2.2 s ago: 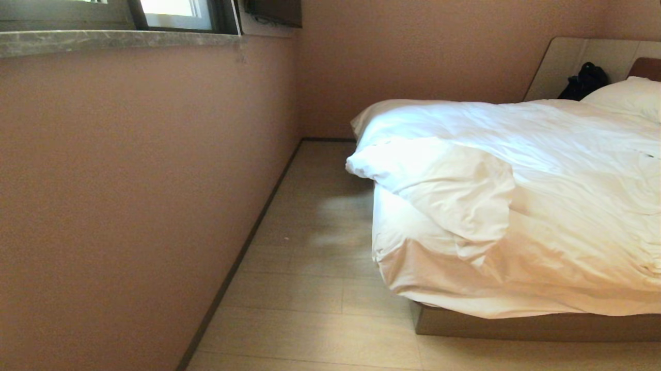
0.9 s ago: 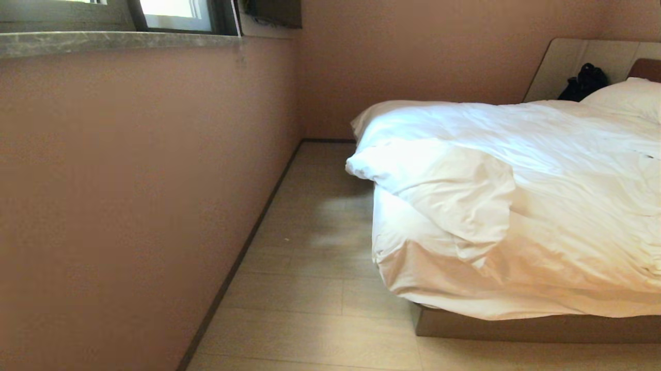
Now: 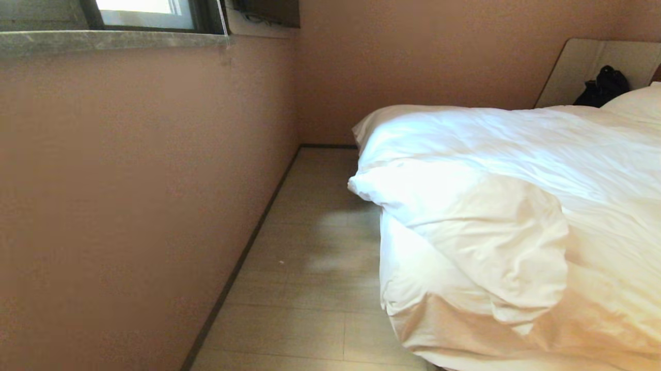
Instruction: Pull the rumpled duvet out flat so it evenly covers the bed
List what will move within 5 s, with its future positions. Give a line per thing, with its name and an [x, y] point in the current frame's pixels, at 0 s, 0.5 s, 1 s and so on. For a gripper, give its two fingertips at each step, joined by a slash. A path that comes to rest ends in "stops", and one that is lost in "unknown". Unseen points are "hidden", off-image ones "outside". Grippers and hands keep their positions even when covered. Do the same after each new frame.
white duvet: [522, 233] [523, 237] [523, 237] [520, 237] [507, 239] [492, 241] [475, 243] [458, 245] [441, 246] [423, 246] [404, 247]

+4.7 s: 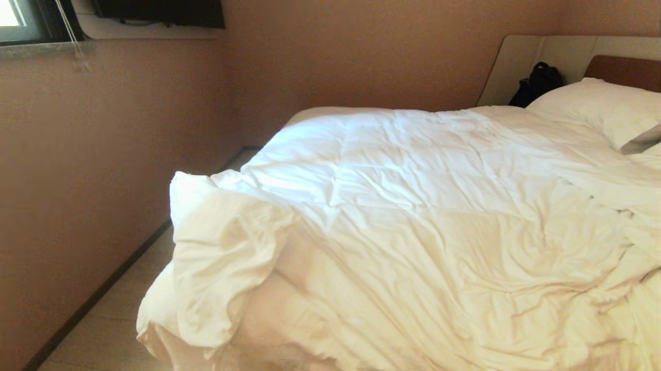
white duvet: [416, 246] [399, 247] [387, 247] [388, 243] [387, 239] [377, 237] [357, 238] [331, 238] [306, 237] [299, 237] [299, 237]

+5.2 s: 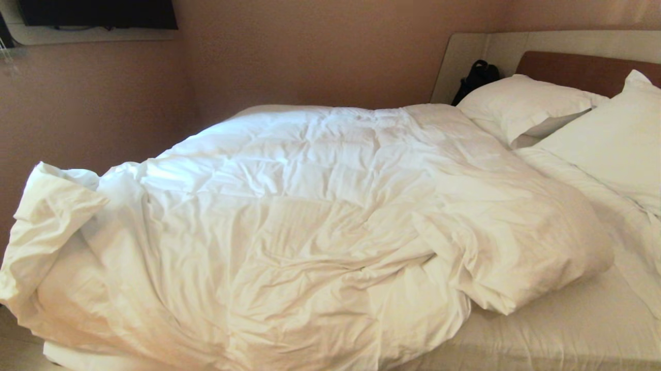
robot's right gripper: outside outside outside outside [660, 253]/outside [518, 210]/[518, 210] [465, 221]/[465, 220] [426, 227]/[446, 217] [404, 240]/[435, 223] [396, 235]/[432, 217] [407, 227]/[446, 207]

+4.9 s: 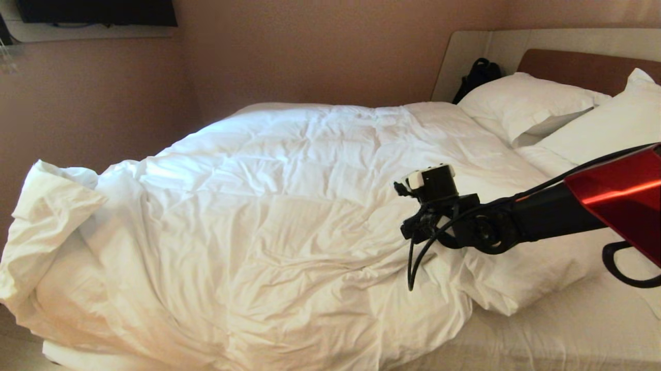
white duvet: [299, 237] [299, 237] [299, 237] [299, 237] [300, 237] [303, 236] [317, 233] [320, 233] [321, 236] [324, 241] [327, 246]
robot's right gripper: [405, 226]/[444, 207] [408, 229]/[447, 210] [409, 232]/[447, 213] [416, 228]/[442, 215] [430, 216]/[431, 215] [457, 204]/[457, 204] [545, 175]/[546, 174] outside outside outside outside

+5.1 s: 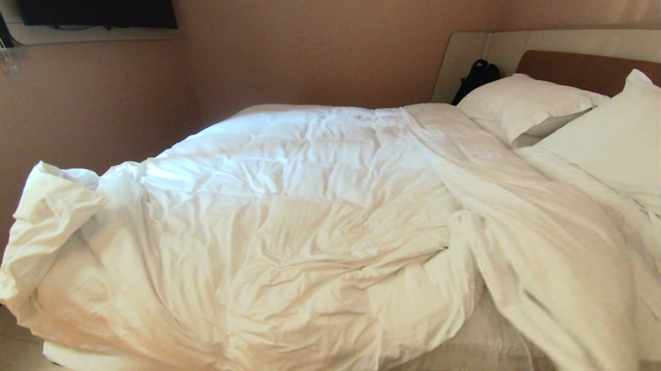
robot's right gripper: outside outside [586, 197]/[627, 189] [503, 209]/[504, 209] [476, 222]/[476, 222] [457, 227]/[482, 217] [444, 230]/[480, 215] [444, 228]/[485, 212] [451, 228]/[494, 209] [458, 228]/[502, 208] [461, 227]/[506, 206]

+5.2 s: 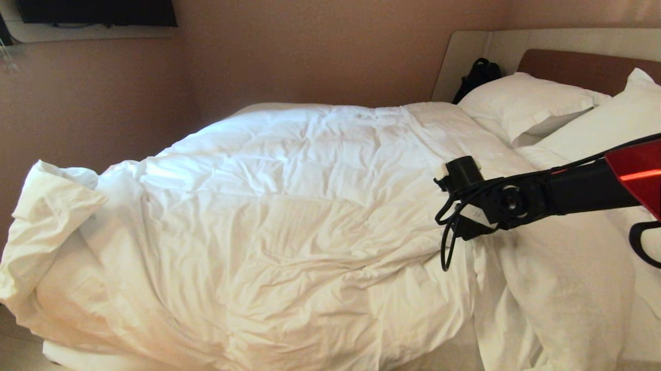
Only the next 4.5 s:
robot's right gripper: [464, 227]/[509, 206] [467, 225]/[514, 204] [467, 227]/[514, 206] [460, 230]/[507, 208] [466, 234]/[513, 211] [475, 235]/[522, 213] [474, 235]/[501, 222] [485, 231]/[485, 231] [490, 243]/[490, 243] [495, 257]/[495, 256]

